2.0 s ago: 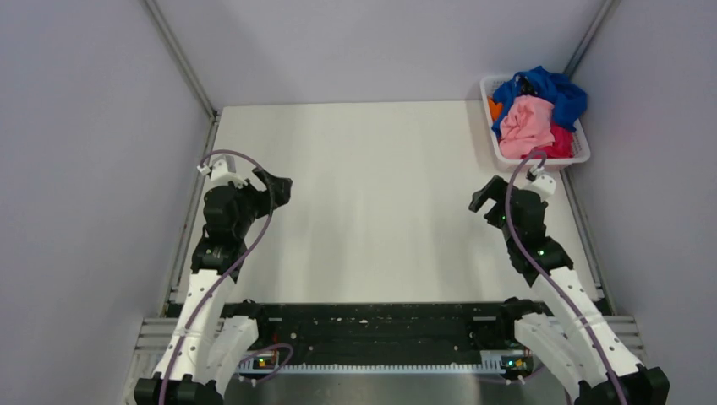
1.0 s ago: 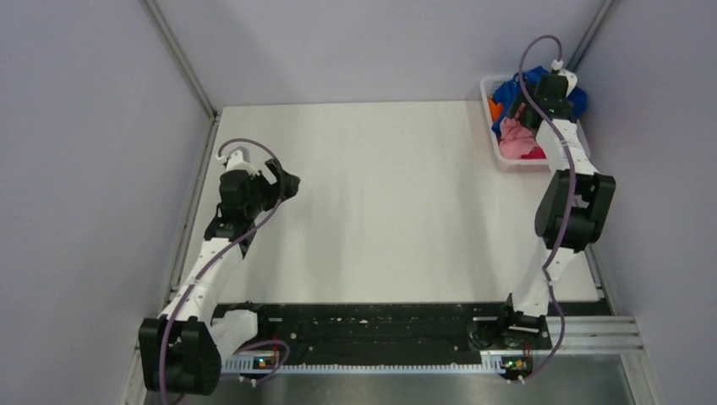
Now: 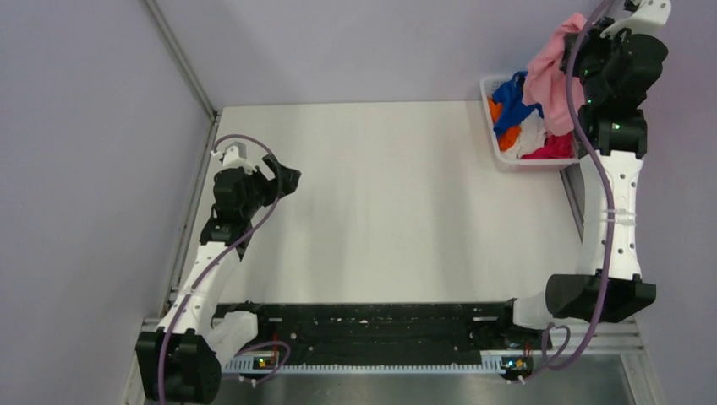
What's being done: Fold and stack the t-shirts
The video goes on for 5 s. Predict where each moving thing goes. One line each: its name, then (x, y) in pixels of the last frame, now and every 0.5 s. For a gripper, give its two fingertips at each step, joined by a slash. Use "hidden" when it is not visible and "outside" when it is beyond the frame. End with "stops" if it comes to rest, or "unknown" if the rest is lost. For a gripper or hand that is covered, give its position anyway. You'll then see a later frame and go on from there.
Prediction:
pink t-shirt: (557, 76) (429, 124) (347, 170) (360, 191) (366, 201) (366, 201) (363, 203) (370, 200) (383, 191) (365, 114) (370, 176)
robot's left gripper: (274, 184)/(298, 172) (267, 188)/(291, 174) (255, 197)/(280, 180) (289, 207)/(311, 191) (313, 223)/(332, 214) (331, 217)/(331, 217) (327, 222)/(327, 222) (325, 202)/(325, 202) (288, 153)/(288, 153) (259, 51)/(259, 51) (274, 200)/(293, 182)
robot's right gripper: (566, 35)/(567, 35) (372, 83)/(372, 82) (421, 186)/(451, 186) (444, 189)/(475, 198) (439, 198)/(468, 208) (429, 203)/(452, 211) (410, 198)/(417, 200) (428, 182)/(428, 182) (479, 141)/(480, 141) (500, 47)/(500, 47) (467, 203)/(495, 218)

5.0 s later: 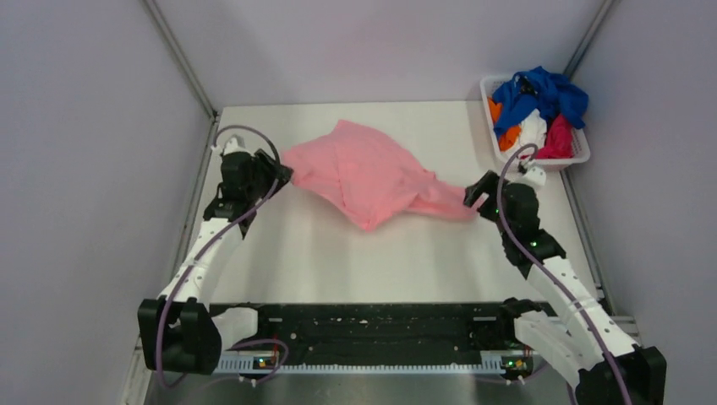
pink t-shirt: (370, 176) (373, 186) (373, 187) (373, 219) (371, 230) (368, 232) (358, 239) (351, 253) stops
robot's left gripper: (279, 177)/(290, 168) (277, 190)/(300, 171) (320, 201)/(343, 186) (347, 276)/(372, 270) (317, 209)/(345, 199) (315, 204)/(340, 191) (302, 214)/(328, 201) (277, 209)/(304, 194) (277, 205)/(299, 191) (293, 200)/(293, 200) (288, 199)/(288, 199)
robot's right gripper: (469, 187)/(494, 199) (458, 198)/(485, 214) (420, 196)/(449, 203) (408, 175)/(438, 178) (409, 184)/(429, 185) (421, 188)/(422, 188) (408, 186)/(408, 186) (416, 241)/(441, 239) (413, 223)/(442, 220) (378, 212)/(399, 197) (370, 215)/(378, 206)

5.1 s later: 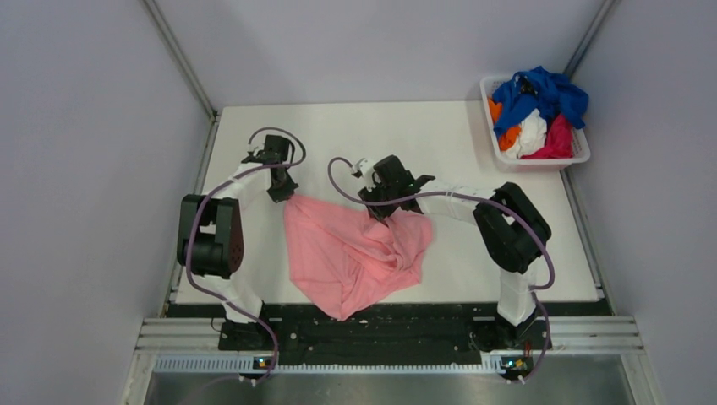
pink t-shirt: (352, 253) (352, 253) (350, 229) (365, 161) (382, 185) (379, 207) (383, 200) (384, 192) stops
robot's left gripper: (287, 198)/(287, 198) (285, 199)/(285, 199) (268, 180)/(268, 180) (202, 132)/(202, 132) (144, 123)/(144, 123) (244, 117)/(246, 115) (263, 139)/(287, 124) (260, 204)/(283, 185) (270, 228)/(284, 216) (274, 226)/(283, 219) (281, 220)/(281, 220)
robot's right gripper: (370, 215)/(376, 208) (370, 215)/(372, 213) (415, 172)/(415, 172) (517, 108)/(518, 108) (601, 100)/(602, 99) (482, 123)/(483, 123) (450, 137)/(481, 141) (455, 177)/(483, 190) (448, 194)/(475, 206) (450, 195)/(478, 208) (454, 197)/(482, 210)

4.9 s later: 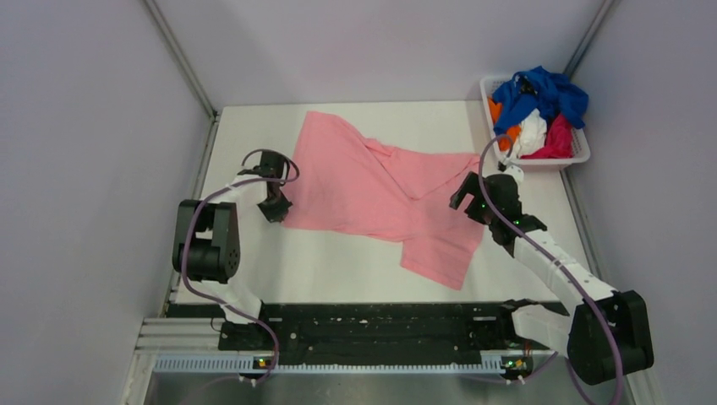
pink t-shirt: (384, 192) (382, 195) (382, 195) (381, 192) (366, 168) (371, 155) (374, 179) (367, 204) (360, 229) (357, 233) (355, 235)
robot's left gripper: (281, 220)/(281, 220) (279, 227)/(279, 227) (278, 226)/(278, 226) (275, 223)/(275, 223) (259, 154)/(259, 154) (195, 100)/(195, 100) (123, 119)/(123, 119) (197, 105)/(197, 105) (267, 159)/(272, 156) (257, 156)/(282, 139) (284, 201)/(309, 186)
robot's right gripper: (454, 197)/(482, 210) (433, 239)/(463, 243) (438, 277)/(460, 278) (446, 269)/(447, 269) (470, 163)/(470, 163) (525, 72)/(526, 72) (587, 78)/(588, 78) (501, 79)/(502, 79) (428, 146)/(434, 146) (411, 143)/(439, 147) (391, 167)/(416, 172)

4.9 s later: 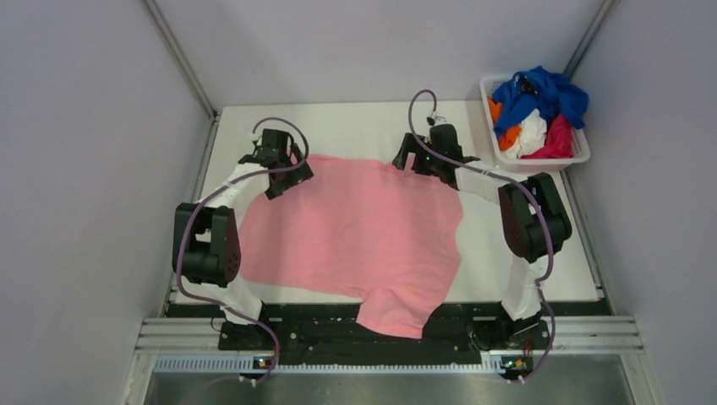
pink t-shirt: (355, 235) (355, 235) (357, 232) (357, 232) (362, 220) (372, 193) stops
robot's left gripper: (282, 192)/(307, 177) (284, 203)/(310, 189) (281, 195)/(307, 180) (281, 194)/(307, 180) (289, 198)/(313, 184) (297, 177)/(321, 163) (272, 203)/(298, 186) (259, 270)/(277, 252) (263, 262)/(275, 248) (271, 245)/(271, 245) (271, 248)/(271, 248)
robot's right gripper: (394, 162)/(419, 167) (386, 157)/(410, 162) (377, 106)/(401, 113) (405, 178)/(434, 184) (408, 189)/(437, 195) (421, 145)/(447, 153) (434, 153)/(465, 160) (443, 166)/(471, 177) (438, 175)/(465, 186) (450, 179)/(478, 193) (428, 231)/(459, 235)

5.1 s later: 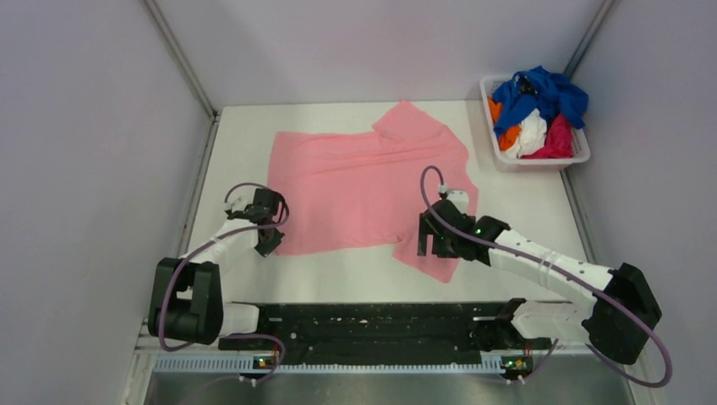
robot's left gripper: (271, 248)/(271, 248) (272, 248)/(272, 248) (269, 258)/(269, 258) (273, 259)/(273, 259) (278, 225)/(278, 225) (266, 216)/(266, 216) (264, 215)/(264, 215) (248, 207)/(269, 185) (269, 212)/(290, 190) (275, 222)/(296, 201) (273, 225)/(294, 204)
robot's right gripper: (423, 246)/(454, 248) (428, 272)/(448, 271) (438, 297)/(440, 297) (429, 290)/(430, 290) (431, 228)/(431, 228) (443, 200)/(444, 200) (443, 185)/(444, 185) (426, 162)/(450, 164) (406, 190)/(433, 192) (388, 169)/(414, 174) (399, 159)/(425, 166)

